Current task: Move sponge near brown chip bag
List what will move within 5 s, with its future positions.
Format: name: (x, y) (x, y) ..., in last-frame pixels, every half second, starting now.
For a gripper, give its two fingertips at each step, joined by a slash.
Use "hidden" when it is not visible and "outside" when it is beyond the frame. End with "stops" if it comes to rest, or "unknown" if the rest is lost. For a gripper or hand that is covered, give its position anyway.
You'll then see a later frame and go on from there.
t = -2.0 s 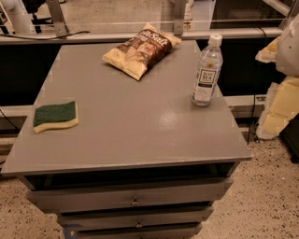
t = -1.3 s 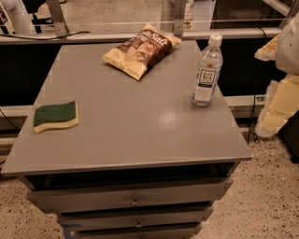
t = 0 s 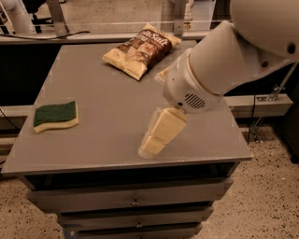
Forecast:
green and yellow sponge: (56, 117) (56, 117) (56, 117) (56, 117) (56, 117) (56, 117) (56, 117) (57, 115) (60, 111) (72, 105) (80, 100)
robot gripper with yellow fingers: (144, 155)/(156, 78) (129, 154)/(146, 79) (99, 154)/(119, 82) (67, 152)/(90, 86) (49, 147)/(75, 86) (46, 139)/(72, 85) (47, 136)/(73, 89) (50, 124)/(66, 98) (54, 116)/(66, 98) (66, 109)/(77, 92) (74, 105)/(84, 87)

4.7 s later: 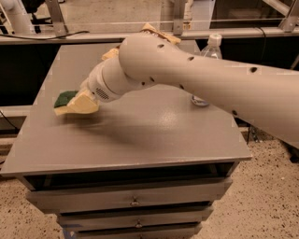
green and yellow sponge: (76, 103) (82, 99) (89, 96) (111, 91) (134, 86) (151, 81) (153, 79) (153, 77) (153, 75) (156, 78) (157, 83)
robot gripper with yellow fingers: (70, 106)/(80, 90) (76, 104)/(86, 86) (82, 101)/(93, 82) (105, 96)/(114, 77) (128, 90)/(135, 72) (145, 85)/(151, 68) (147, 83)/(153, 66) (147, 81)/(153, 65) (147, 79)/(153, 63) (147, 83)/(156, 58) (146, 95)/(159, 46)

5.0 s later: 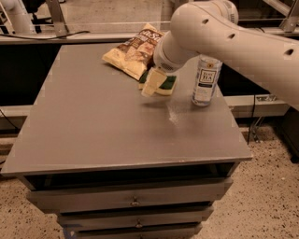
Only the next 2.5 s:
robot gripper with yellow fingers: (146, 95)/(159, 46) (137, 97)/(157, 43) (131, 103)/(156, 46) (130, 113)/(159, 53) (147, 127)/(176, 66) (174, 138)/(199, 76)

